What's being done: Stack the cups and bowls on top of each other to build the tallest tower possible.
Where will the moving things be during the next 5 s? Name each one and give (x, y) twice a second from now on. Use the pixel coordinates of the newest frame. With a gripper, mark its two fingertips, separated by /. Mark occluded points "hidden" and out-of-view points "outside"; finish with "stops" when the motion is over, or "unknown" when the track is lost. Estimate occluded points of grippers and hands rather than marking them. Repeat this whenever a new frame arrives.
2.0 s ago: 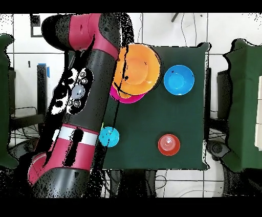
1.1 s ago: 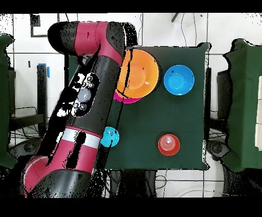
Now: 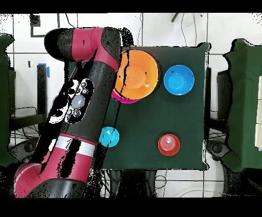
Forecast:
large orange bowl: (133, 75) (138, 75) (138, 76) (137, 76) (136, 76) (134, 77) (133, 77) (133, 78) (132, 77) (131, 81) (132, 84)
robot gripper: (113, 68)/(109, 66) (118, 68)/(114, 67) (118, 69)/(114, 68) (117, 69)/(113, 68) (116, 69)/(112, 68) (114, 70)/(110, 68) (114, 70)/(110, 69) (113, 70)/(109, 69) (112, 70)/(108, 69) (111, 73)/(107, 72) (113, 75)/(109, 74)

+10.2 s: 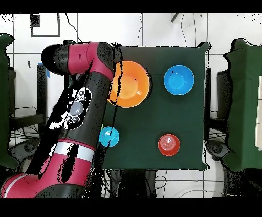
robot gripper: (108, 76)/(104, 75) (106, 76)/(102, 75) (107, 75)/(103, 74) (109, 75)/(105, 74) (113, 75)/(106, 73) (119, 75)/(104, 73) (121, 74)/(105, 71) (120, 71)/(104, 68) (114, 67)/(99, 64) (104, 63)/(88, 61) (99, 63)/(83, 60)

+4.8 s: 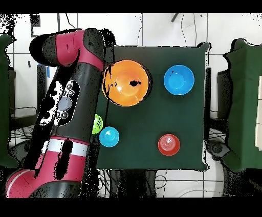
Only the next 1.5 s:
robot gripper: (101, 63)/(85, 61) (93, 62)/(77, 59) (90, 65)/(74, 62) (93, 77)/(77, 74)

